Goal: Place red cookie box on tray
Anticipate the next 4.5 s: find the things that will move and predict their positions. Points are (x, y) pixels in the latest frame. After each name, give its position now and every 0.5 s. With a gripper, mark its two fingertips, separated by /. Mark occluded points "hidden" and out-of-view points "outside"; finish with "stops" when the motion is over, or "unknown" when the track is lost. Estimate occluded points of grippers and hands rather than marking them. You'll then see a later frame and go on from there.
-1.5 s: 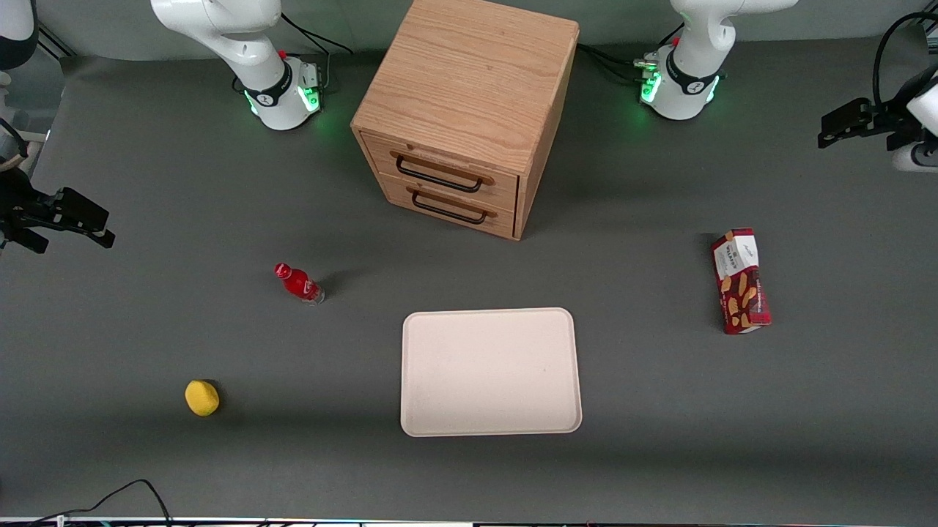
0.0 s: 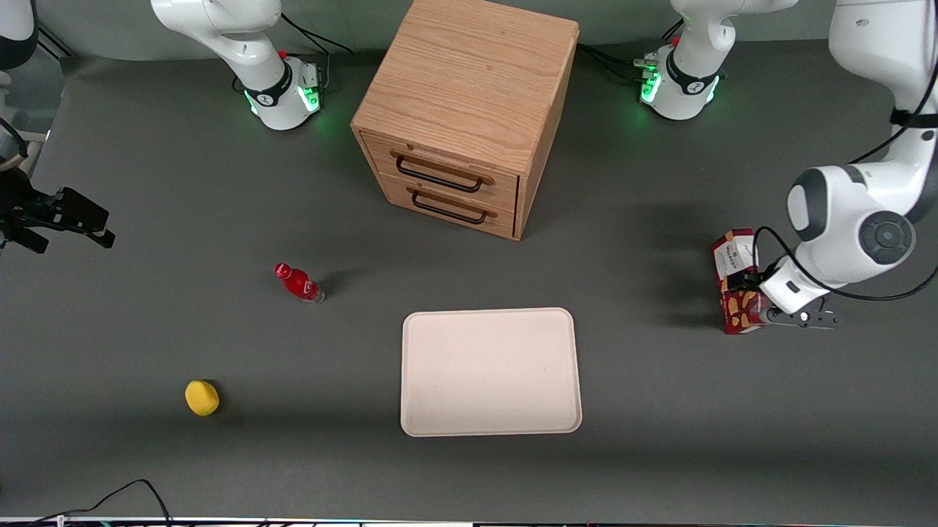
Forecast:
red cookie box: (740, 281) (741, 281) (760, 277) (784, 262) (654, 287) (568, 353) stops
gripper: (734, 289)/(778, 293) (736, 288)/(755, 289) (751, 287)/(754, 287) (807, 270)/(811, 270) (641, 304)/(645, 303) (568, 360)/(572, 360) (562, 361)/(581, 360) (599, 346)/(644, 334) (759, 250)/(820, 243) (815, 174)/(876, 174)

